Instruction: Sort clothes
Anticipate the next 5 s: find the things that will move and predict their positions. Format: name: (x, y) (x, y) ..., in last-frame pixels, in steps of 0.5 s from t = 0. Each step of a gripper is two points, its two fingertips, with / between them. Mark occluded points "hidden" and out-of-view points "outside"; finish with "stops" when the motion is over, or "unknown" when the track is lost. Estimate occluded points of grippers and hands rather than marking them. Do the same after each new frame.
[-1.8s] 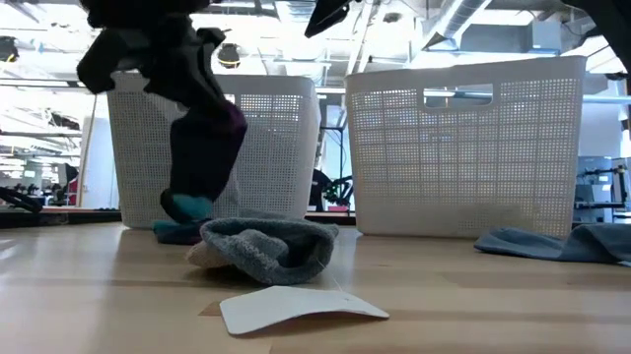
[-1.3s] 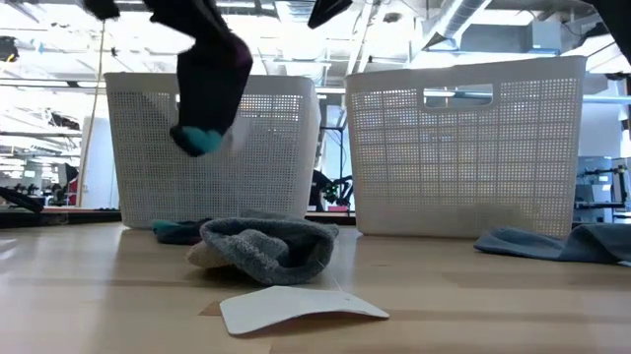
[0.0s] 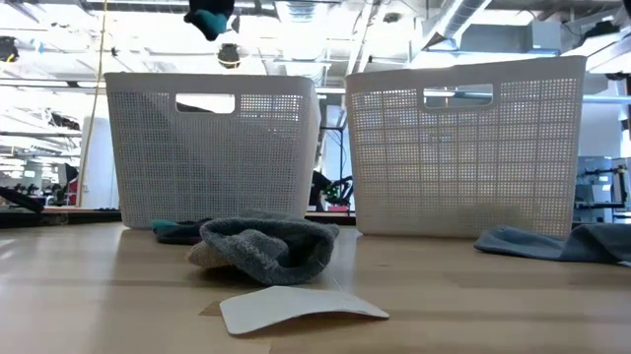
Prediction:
navy sock with teal toe and purple cuff: (210, 4) (197, 6) (199, 26) (212, 75) (217, 97) (227, 94) hidden hidden hidden hidden hidden
robot's left gripper: outside outside (213, 13)/(213, 13) (227, 55)/(227, 55) (236, 74)/(236, 74) (233, 82)/(233, 82) (229, 135)/(230, 137) (229, 102)/(233, 104) (227, 82)/(229, 81) (234, 75)/(234, 73) (239, 69)/(238, 66)
robot's right gripper: outside outside outside outside outside outside outside outside (249, 90)/(254, 99) (191, 207)/(204, 204) (207, 250)/(220, 244)

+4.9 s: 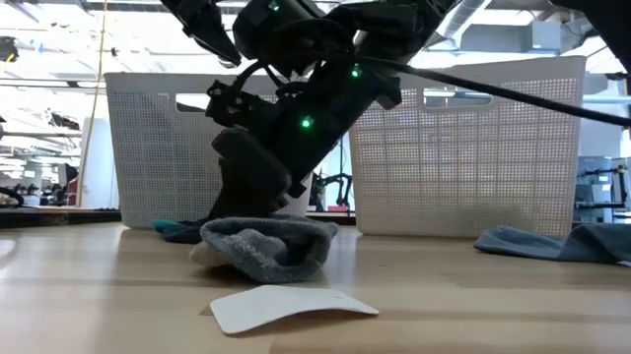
navy sock with teal toe and purple cuff: (202, 232) (202, 232) (221, 218) (241, 203) (265, 211) (267, 235) (267, 235) (266, 210) (256, 79) (278, 0) hidden
gray sock with blue toe and paper tag: (266, 247) (270, 247) (319, 231) (368, 216) (437, 243) (434, 247) (437, 248) (452, 251) stops
robot's left gripper: (238, 70)/(237, 68) (241, 57)/(239, 55) (230, 5)/outside outside outside outside outside (230, 2)/outside outside outside outside
robot's right gripper: (204, 247)/(219, 241) (213, 251)/(217, 249) (224, 231)/(225, 231) (239, 137)/(239, 137) (281, 174)/(280, 175) (261, 177)/(264, 178) (260, 245)/(266, 240) (267, 226)/(267, 225) (280, 56)/(280, 57) outside outside

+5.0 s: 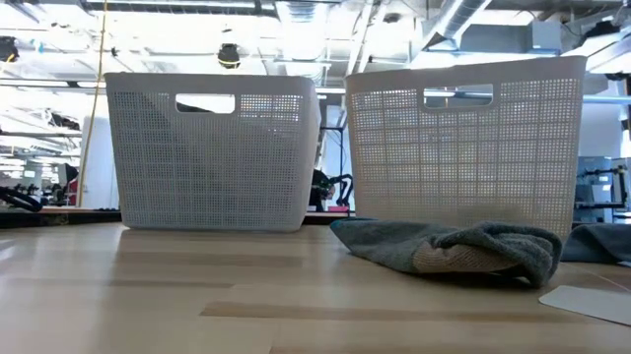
navy sock with teal toe and purple cuff: hidden (286, 0) (283, 0) (282, 0) (271, 18) (254, 44) hidden hidden hidden hidden hidden
robot's left gripper: outside outside outside outside outside (245, 61)/(245, 61) (224, 119)/(224, 119) (219, 129)/(221, 135) (222, 109)/(227, 116) (244, 67)/(248, 68) (260, 29)/(255, 22)
robot's right gripper: outside outside outside outside outside outside outside outside outside outside (522, 27)/(461, 49)

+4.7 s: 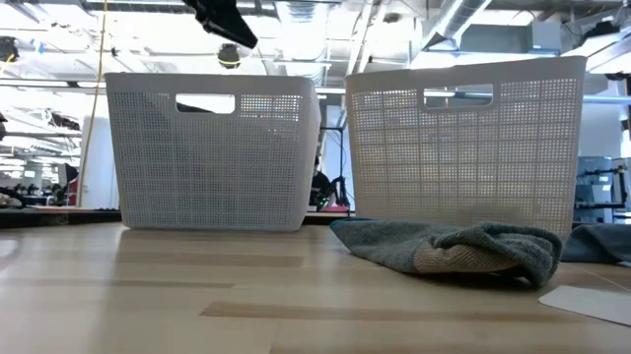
gray sock with blue toe and paper tag: (452, 251) (443, 250) (435, 250) (424, 248) (411, 244) (382, 229) (353, 211) (325, 183) (303, 160) (278, 126) (260, 89)
robot's left gripper: (253, 53)/(254, 51) (257, 7)/outside (252, 57)/(233, 49) (244, 100)/(221, 94) (257, 77)/(234, 69) (254, 81)/(230, 74) (254, 84)/(231, 77) (251, 91)/(227, 84) (250, 91)/(227, 83) (250, 92)/(227, 84) (254, 105)/(233, 105)
robot's right gripper: outside (502, 101)/(449, 102) (481, 261)/(430, 235) (452, 274)/(424, 258) (421, 263)/(420, 262) (391, 233)/(390, 232) (358, 198)/(358, 197) (337, 150)/(337, 150) (322, 120)/(322, 120) (284, 74)/(284, 74) (260, 31)/(260, 31)

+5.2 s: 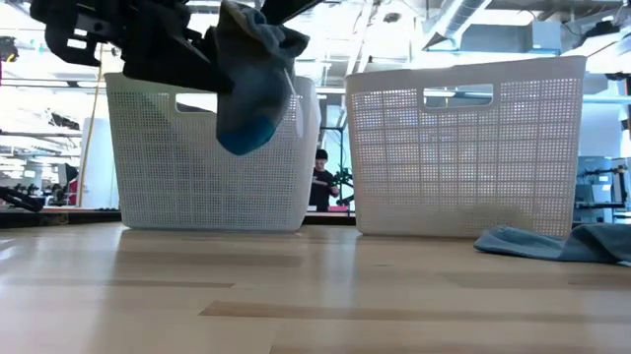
gray sock with blue toe and paper tag: (255, 75) (254, 54) (252, 33) (250, 12) (251, 12) (252, 12) (252, 11) (248, 8) (244, 6) (244, 13) (244, 50)
robot's left gripper: (256, 104)/(236, 104) (271, 71)/(259, 71) (254, 6)/(245, 3) outside outside outside outside outside outside outside (237, 46)/(237, 46)
robot's right gripper: (264, 27)/(264, 27) (271, 7)/(271, 7) outside outside outside outside outside outside outside outside outside

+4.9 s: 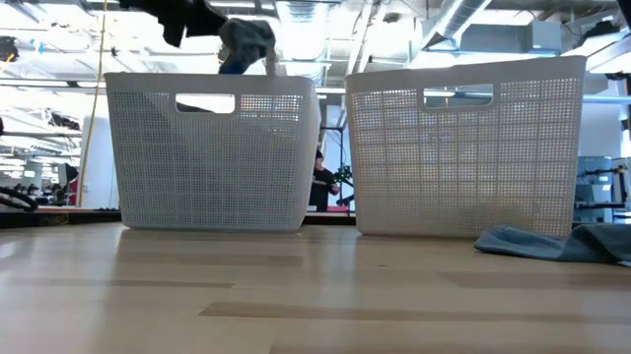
robot's left gripper: (241, 38)/(241, 38) (226, 83)/(226, 83) (217, 135)/(218, 137) (228, 106)/(234, 107) (245, 32)/(245, 22) outside outside (209, 10)/outside outside outside outside
robot's right gripper: outside (308, 2)/(309, 1) outside outside outside (553, 23)/(519, 28) (548, 121)/(524, 106) (507, 137)/(491, 124) (406, 103)/(415, 115) (323, 73)/(353, 101) (298, 87)/(332, 110)

